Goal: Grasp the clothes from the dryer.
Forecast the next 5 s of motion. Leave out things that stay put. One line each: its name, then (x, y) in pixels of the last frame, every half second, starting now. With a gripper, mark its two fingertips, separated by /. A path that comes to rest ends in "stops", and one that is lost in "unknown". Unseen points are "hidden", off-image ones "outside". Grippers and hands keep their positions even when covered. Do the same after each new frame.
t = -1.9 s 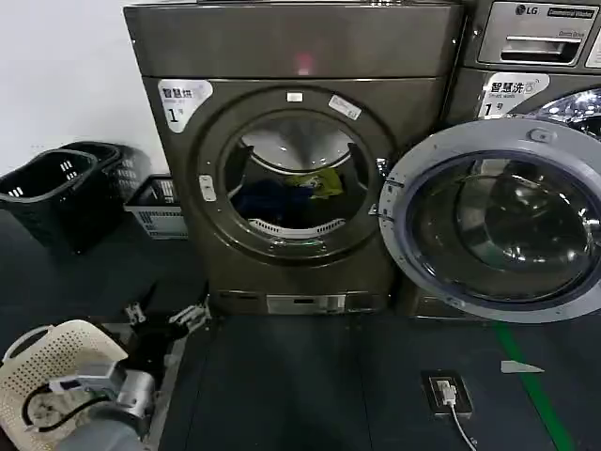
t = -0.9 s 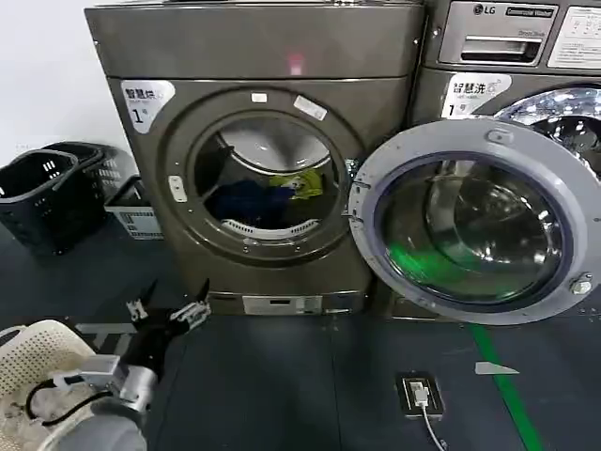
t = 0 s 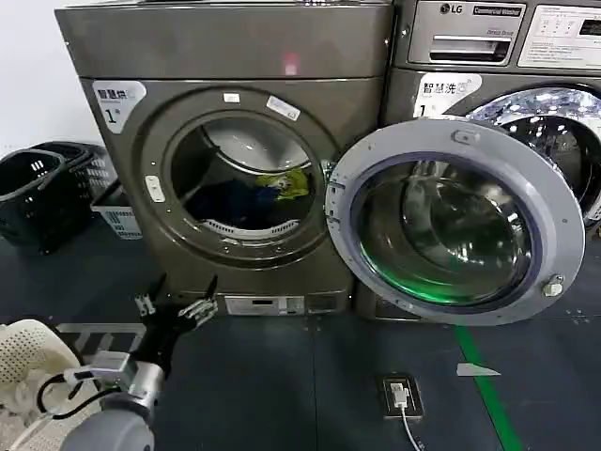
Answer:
dark blue garment: (233, 201) (230, 210) (228, 220) (225, 234) (224, 244) stops
robot's left gripper: (179, 268)/(218, 270) (179, 267)/(218, 269) (179, 265)/(219, 268) (181, 263)/(221, 266) (183, 262)/(222, 265) (195, 237)/(232, 239) (220, 209)/(251, 210) (236, 187)/(264, 188) (245, 186)/(270, 187) (267, 194)/(288, 205) (268, 223)/(279, 243)

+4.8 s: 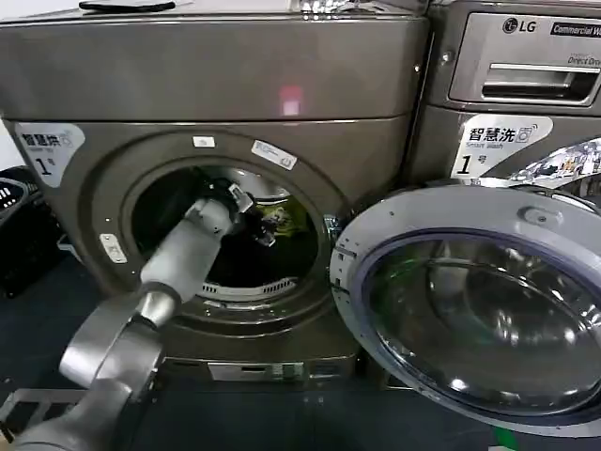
dark blue garment: (224, 246) (224, 246) (224, 246) (224, 246) (224, 246) (225, 248) (229, 249) (242, 248) (254, 247) (259, 244) (258, 239)
robot's left gripper: (276, 211)/(291, 230) (260, 225)/(265, 248) (243, 237)/(244, 261) (239, 247)/(240, 271) (238, 254)/(239, 278) (237, 270)/(237, 279) (236, 275)/(236, 275) (242, 274)/(242, 274) (268, 244)/(268, 244) (281, 199)/(281, 199) (261, 163)/(261, 163)

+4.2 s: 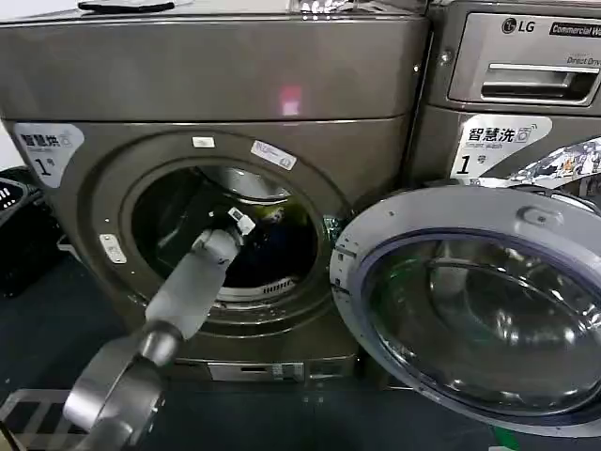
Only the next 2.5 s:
dark blue garment: (259, 247) (258, 242) (257, 236) (256, 231) stops
robot's left gripper: (279, 229)/(279, 229) (279, 178)/(279, 178) (243, 158)/(243, 158) (234, 174)/(234, 174) (239, 176)/(239, 176) (246, 179)/(246, 179)

